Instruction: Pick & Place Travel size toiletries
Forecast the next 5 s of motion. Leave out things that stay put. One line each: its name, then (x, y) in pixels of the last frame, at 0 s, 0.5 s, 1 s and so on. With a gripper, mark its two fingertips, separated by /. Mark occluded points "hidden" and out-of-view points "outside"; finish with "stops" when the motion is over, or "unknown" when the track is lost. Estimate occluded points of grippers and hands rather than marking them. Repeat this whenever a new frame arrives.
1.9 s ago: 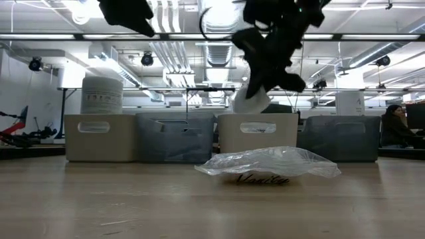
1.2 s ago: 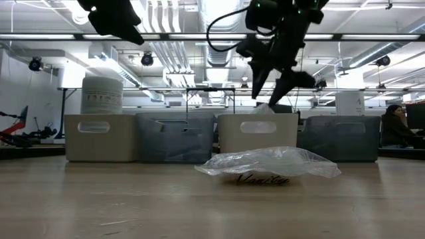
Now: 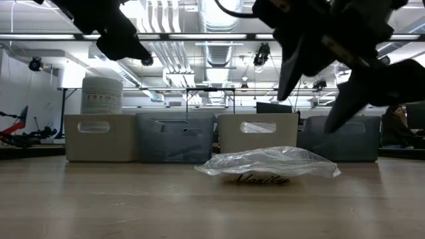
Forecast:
clear Vanity kit bag: (268, 165) (258, 165) (254, 151) (256, 116) (258, 81) (260, 84) (261, 109) (260, 120) stops
robot's left gripper: (148, 55)/(136, 30) (138, 70)/(123, 47) (129, 107)/(105, 86) (147, 116)/(125, 99) (151, 50)/(142, 30) (149, 12)/outside (147, 7)/outside (147, 12)/outside (146, 15)/outside (146, 15)/outside outside
robot's right gripper: (281, 96)/(322, 125) (253, 142)/(304, 176) (239, 147)/(277, 175) (252, 159)/(265, 168) (241, 103)/(242, 104) (268, 69)/(269, 70) (259, 104)/(260, 104) (249, 114)/(262, 120) (252, 97)/(274, 106) (238, 12)/(255, 36) outside

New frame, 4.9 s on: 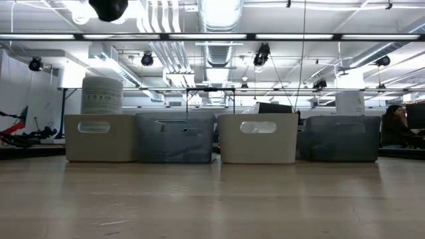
robot's left gripper: outside (159, 19)/outside (141, 36)/(132, 12) (130, 46)/(122, 23) (125, 60)/(118, 39) (117, 86)/(113, 67) (113, 98)/(109, 81) stops
robot's right gripper: outside outside outside/(309, 3) outside/(331, 18) outside/(332, 21) outside/(332, 23) outside/(335, 14) outside/(337, 16) (346, 6)/(330, 28) (339, 41)/(325, 59) (338, 48)/(324, 67)

